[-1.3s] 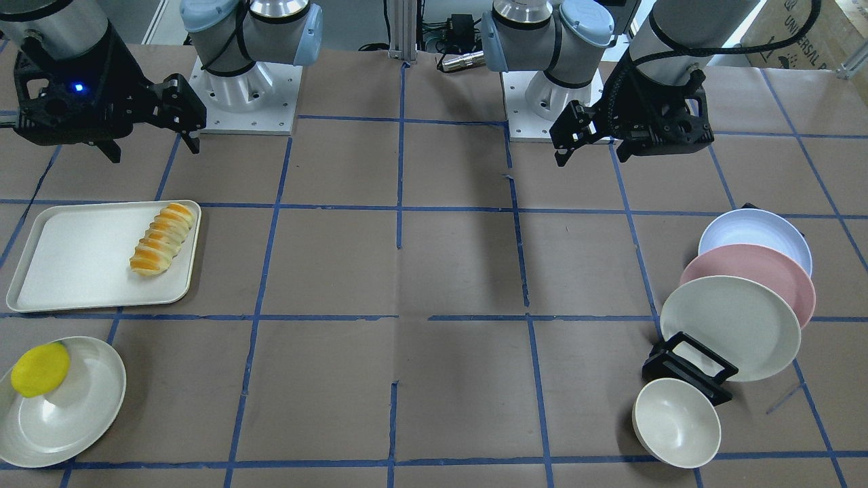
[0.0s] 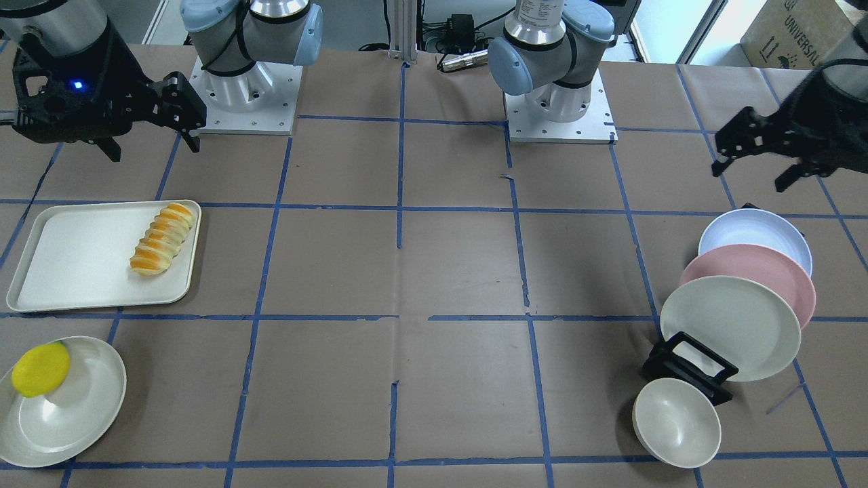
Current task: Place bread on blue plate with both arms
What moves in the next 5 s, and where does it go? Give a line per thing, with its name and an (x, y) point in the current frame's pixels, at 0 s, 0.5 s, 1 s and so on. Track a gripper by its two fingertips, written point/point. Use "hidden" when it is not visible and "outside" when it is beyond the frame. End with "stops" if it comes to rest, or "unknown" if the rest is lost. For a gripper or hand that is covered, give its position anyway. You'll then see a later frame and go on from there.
striped bread roll: (163, 237) (163, 237) (163, 237) (163, 237) (164, 237) (164, 237) (165, 237) (159, 224) (148, 206) (120, 174) (152, 174)
blue plate: (755, 251) (755, 251) (755, 251) (755, 251) (757, 250) (760, 249) (762, 248) (775, 224) (784, 191) (760, 139) (666, 175)
robot's left gripper: (768, 188)/(709, 175) (856, 226)/(803, 202) outside/(833, 247) (844, 292)/(802, 266) (816, 299)/(779, 273) (810, 292)/(778, 270) (796, 284)/(786, 277) (800, 278)/(799, 277) (823, 224)/(823, 224) (804, 166)/(804, 166) (718, 193)/(718, 193)
robot's right gripper: (195, 150)/(122, 158) (142, 198)/(76, 196) (146, 217)/(96, 206) (158, 232)/(114, 215) (169, 260)/(128, 244) (183, 256)/(143, 240) (183, 253)/(148, 241) (172, 246)/(163, 243) (151, 214)/(144, 212) (115, 180)/(108, 178) (163, 188)/(156, 188)

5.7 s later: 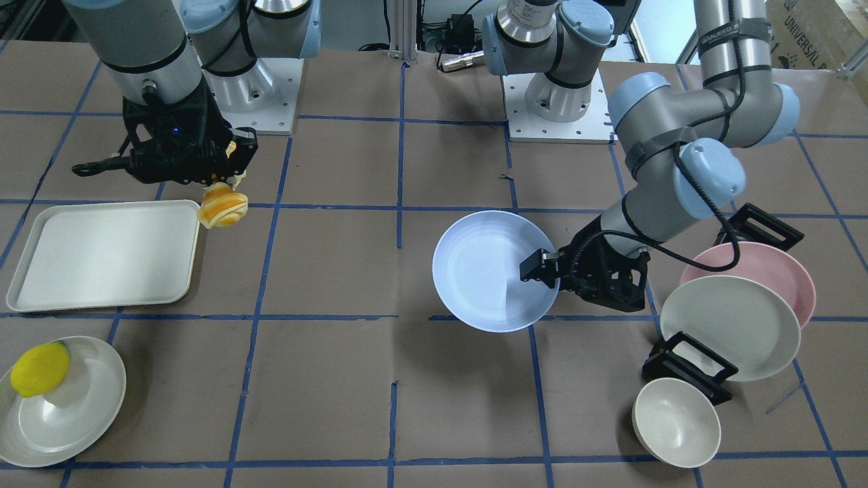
striped bread roll: (226, 187) (257, 198) (286, 209) (286, 209) (304, 211) (333, 214) (377, 242) (386, 271) (389, 299) (396, 304) (403, 305)
blue plate: (495, 270) (465, 274) (434, 279) (402, 299) (391, 309) stops
robot's left gripper: (544, 289)/(544, 289) (512, 295)/(512, 295) (480, 293)/(480, 293) (448, 305)/(447, 305) (489, 310)/(450, 306) (583, 289)/(531, 283) (650, 241)/(589, 235) (666, 191)/(602, 184) (654, 183)/(592, 174) (654, 181)/(591, 173) (643, 174)/(581, 164)
robot's right gripper: (228, 193)/(220, 195) (267, 202)/(260, 204) (286, 211)/(279, 213) (287, 211)/(280, 213) (291, 212)/(284, 214) (330, 216)/(324, 218) (379, 241)/(373, 243) (393, 278)/(388, 280) (398, 301)/(392, 303) (398, 306)/(392, 309) (410, 299)/(379, 313)

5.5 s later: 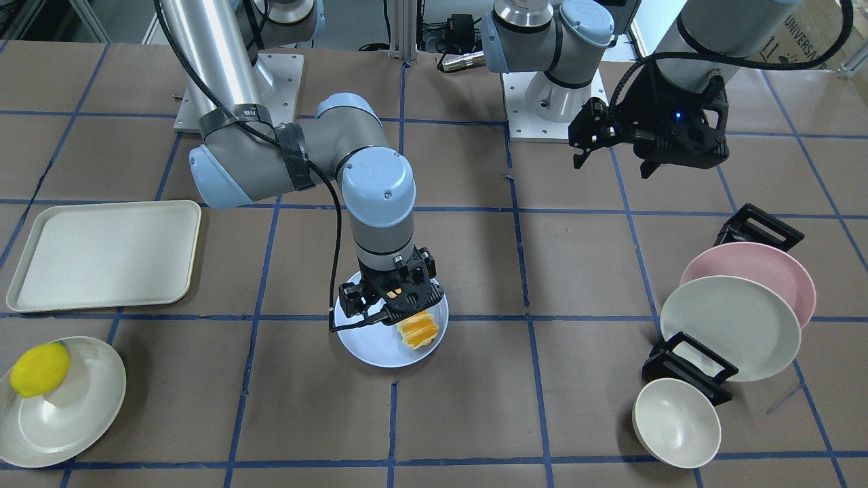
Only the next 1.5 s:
robot's right gripper: (413, 292)/(365, 314) (354, 272)/(294, 290) (257, 239)/(184, 247) (230, 166)/(155, 171)

